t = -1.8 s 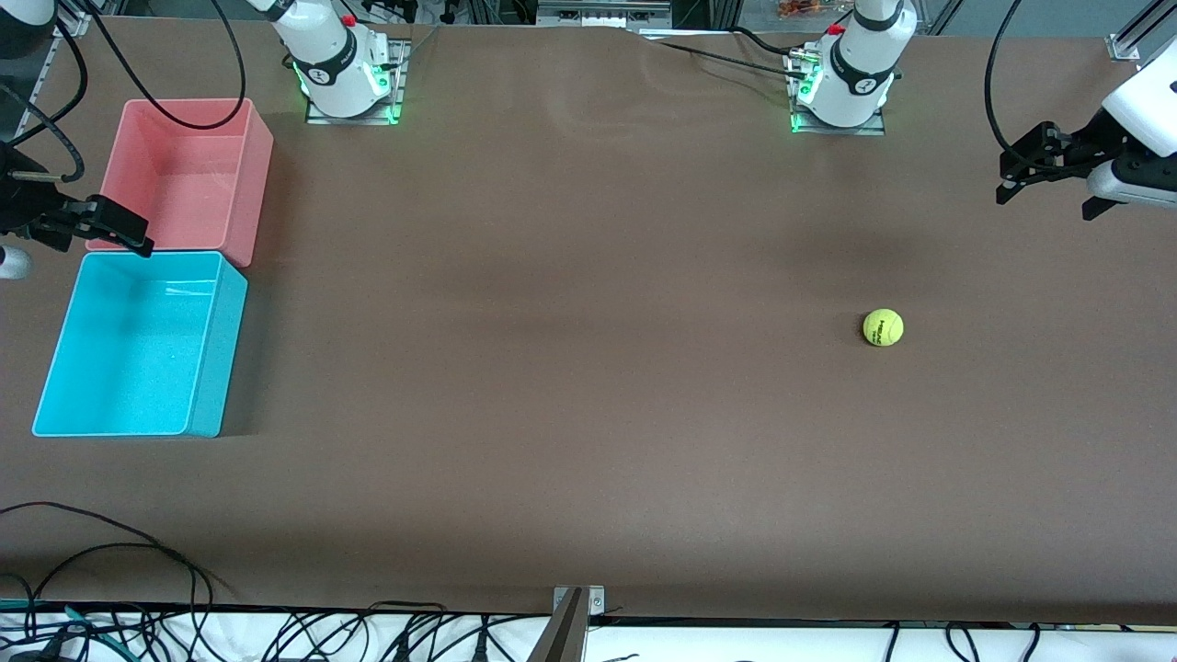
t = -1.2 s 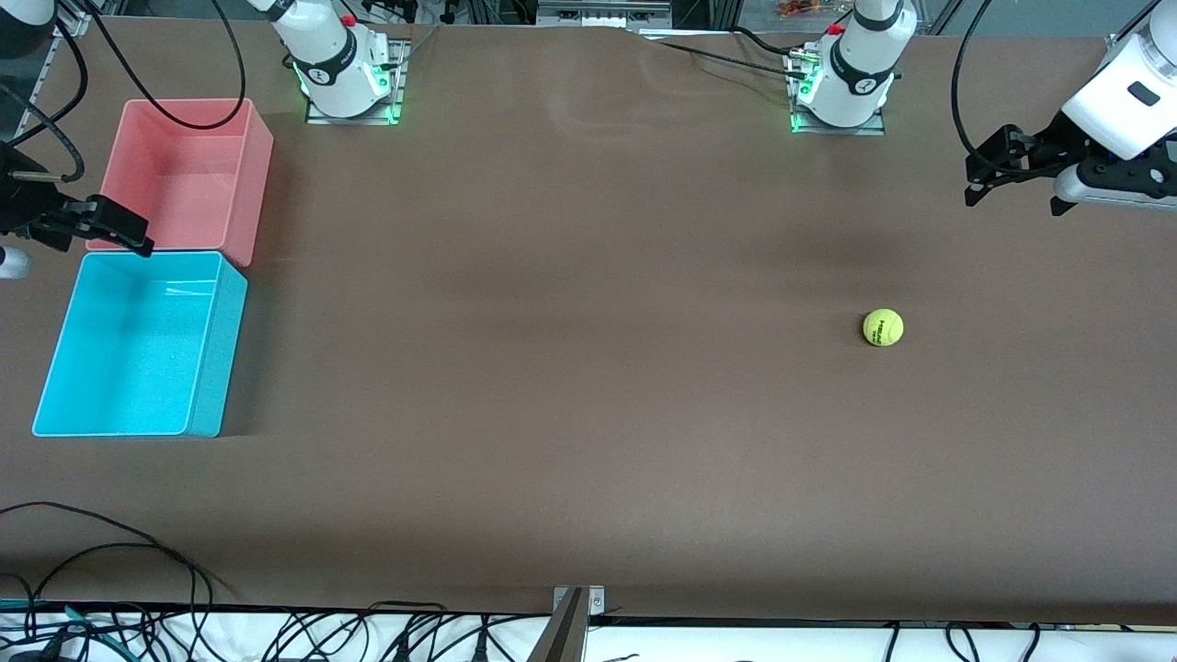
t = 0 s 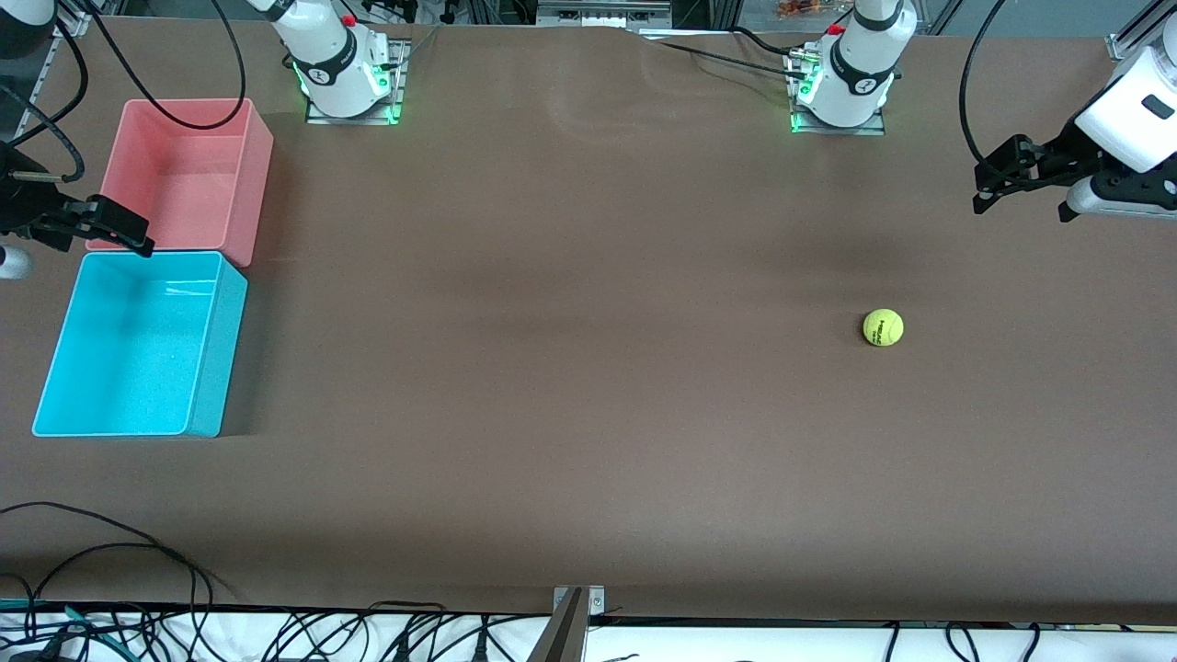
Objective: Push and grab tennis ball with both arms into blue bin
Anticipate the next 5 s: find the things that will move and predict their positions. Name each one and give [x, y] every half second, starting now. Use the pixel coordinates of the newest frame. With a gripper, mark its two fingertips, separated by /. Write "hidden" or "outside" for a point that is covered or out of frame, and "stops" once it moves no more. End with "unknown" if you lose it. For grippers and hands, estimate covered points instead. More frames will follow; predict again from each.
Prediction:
robot's left gripper: [980, 205]/[1058, 213] [982, 201]/[1059, 207] [992, 206]/[1067, 210] [989, 206]/[1064, 210] [989, 206]/[1064, 210] [982, 206]/[1057, 212] [976, 214]/[1049, 220] [972, 230]/[1044, 235] [957, 247]/[1026, 255] [957, 267]/[1024, 273] [945, 290]/[1005, 292]

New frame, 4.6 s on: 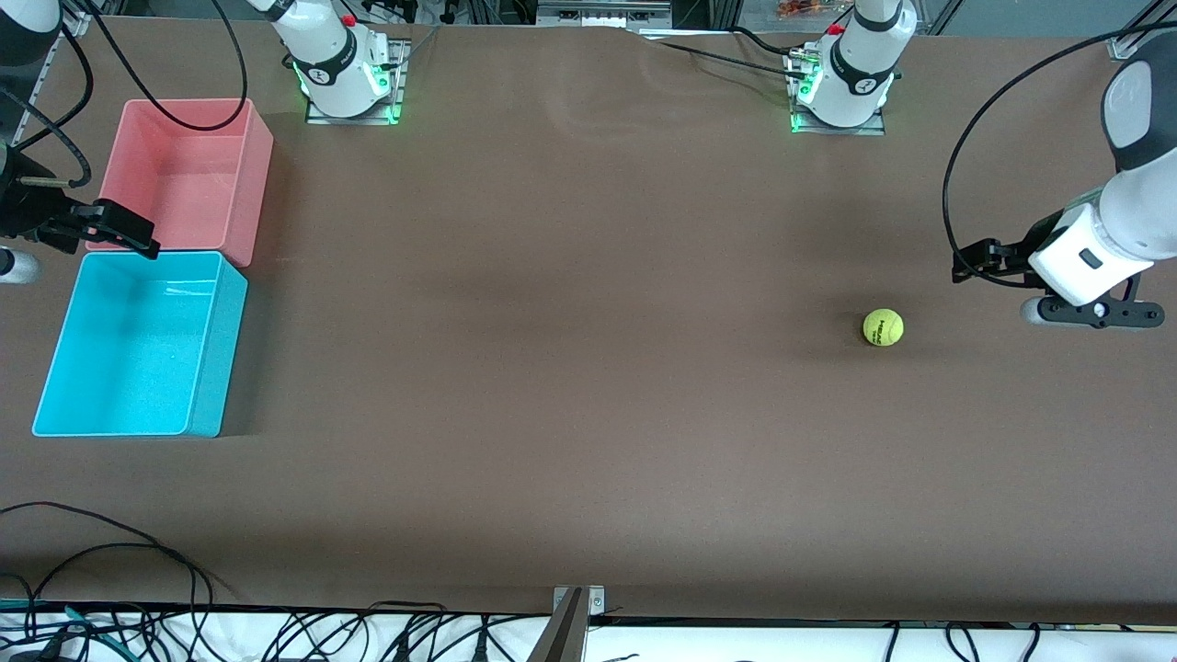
yellow tennis ball: [883, 327] [883, 327] [883, 327] [883, 327] [883, 327] [883, 327] [883, 327] [883, 327] [883, 327] [883, 327] [781, 332]
robot's left gripper: [958, 273]/[1023, 278] [943, 293]/[1003, 295] [923, 304]/[979, 306] [906, 307]/[953, 308] [912, 302]/[919, 304] [924, 301]/[924, 301] [934, 307]/[935, 308] [935, 325]/[935, 325] [924, 326]/[924, 327] [909, 331]/[909, 332] [849, 333]/[849, 334]

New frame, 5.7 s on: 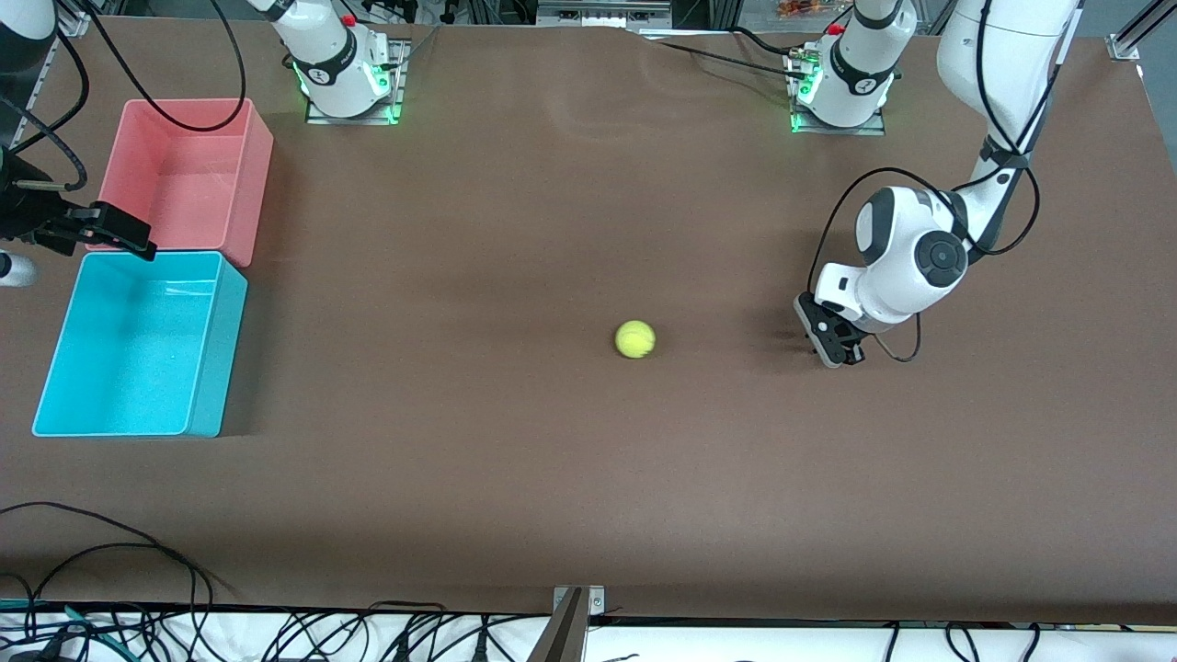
yellow tennis ball: [635, 338] [522, 343] [426, 348] [360, 357] [314, 370] [268, 384] [252, 391] [259, 392] [267, 393] stops
robot's left gripper: [812, 335]/[819, 348] [838, 323]/[865, 363] [881, 303]/[918, 346] [912, 289]/[955, 332] [987, 259]/[1036, 307] [1041, 207]/[1103, 256] [1067, 184]/[1139, 230] [1023, 177]/[1101, 201] [1031, 175]/[1109, 185] [1014, 175]/[1092, 184] [998, 187]/[1074, 195]
robot's right gripper: [75, 249]/[149, 254] [92, 252]/[164, 255] [152, 287]/[218, 287] [197, 290]/[263, 284] [208, 293]/[273, 278] [207, 312]/[269, 287] [217, 365]/[267, 324] [224, 389]/[270, 350] [213, 393]/[266, 367] [219, 400]/[273, 382] [233, 395]/[285, 378]

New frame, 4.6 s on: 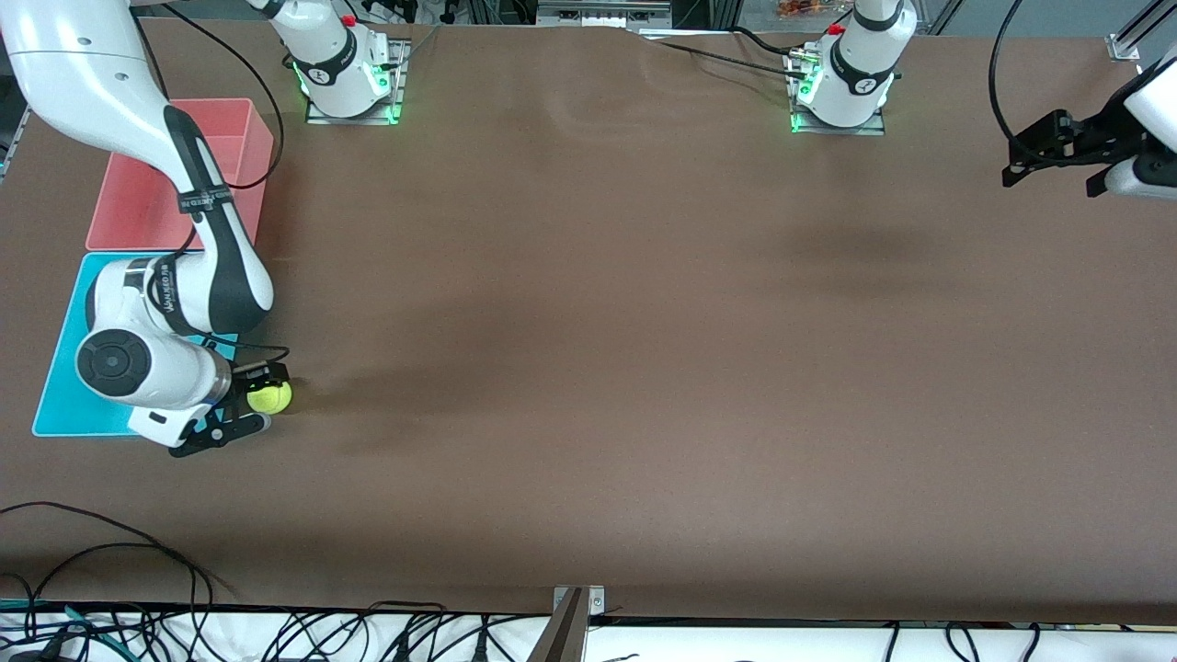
yellow tennis ball: [270, 393] [271, 394] [272, 395] [270, 392] [263, 387] [256, 383] [219, 369] [180, 355] [156, 341] [152, 329] [145, 320]
robot's right gripper: [221, 400]/[275, 382] [232, 395]/[284, 378] [238, 396]/[291, 381] [248, 399]/[295, 386] [255, 399]/[290, 388] [232, 387]/[270, 377] [205, 370]/[246, 359] [153, 357]/[194, 345] [132, 343]/[171, 332] [137, 334]/[172, 323] [128, 323]/[161, 312]

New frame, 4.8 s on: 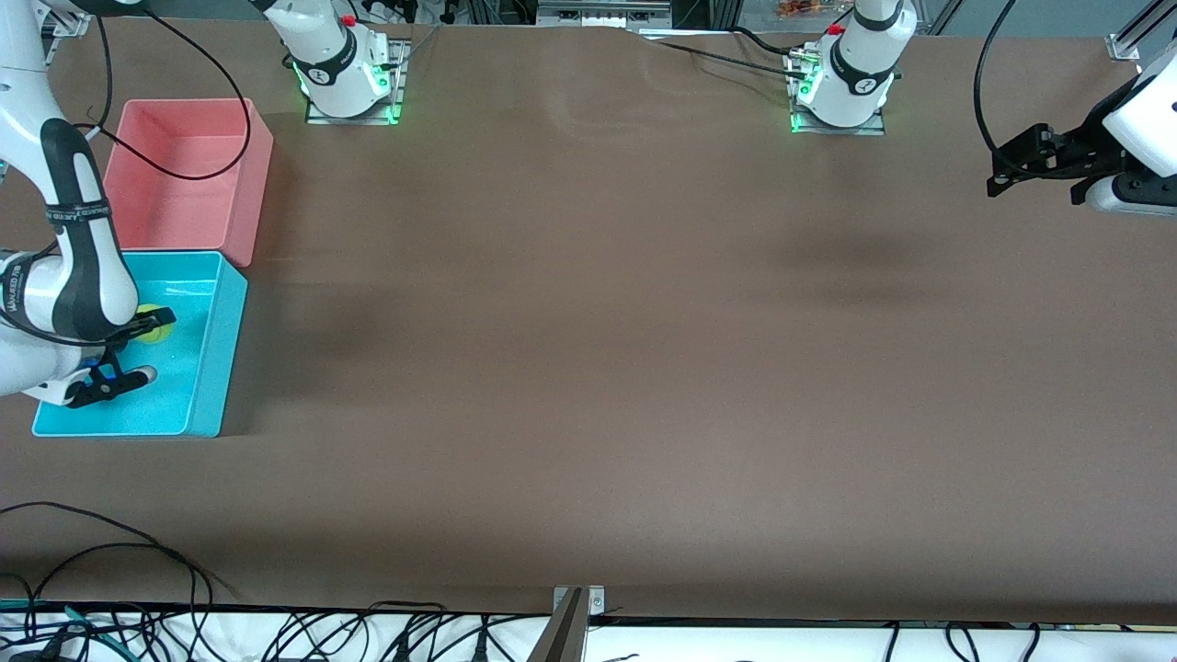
robot's right gripper: [134, 326]/[168, 316] [131, 317]/[163, 306] [134, 314]/[164, 303] [136, 315]/[168, 302] [130, 318]/[172, 301] [115, 325]/[161, 307] [78, 338]/[133, 316] [60, 354]/[123, 323] [63, 353]/[130, 317] [42, 311]/[123, 275] [30, 270]/[113, 240]

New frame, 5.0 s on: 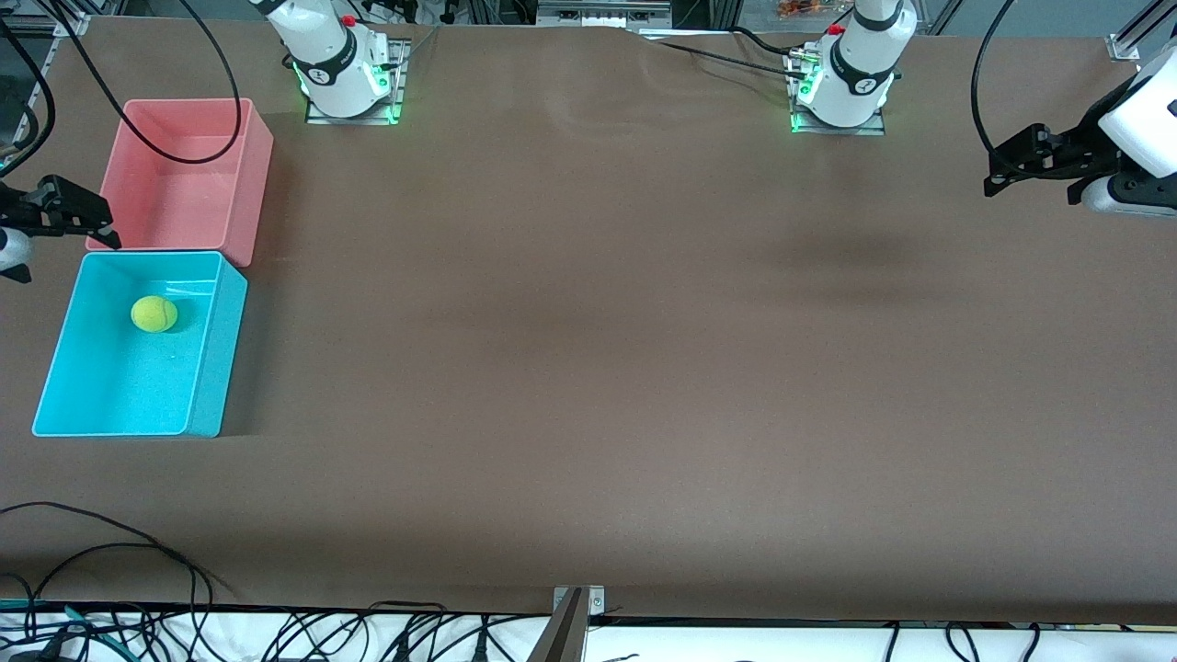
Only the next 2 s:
robot's right gripper: [31, 273]/[114, 242] [20, 235]/[108, 214] [25, 221]/[102, 216] [41, 227]/[115, 224] [39, 226]/[113, 224]

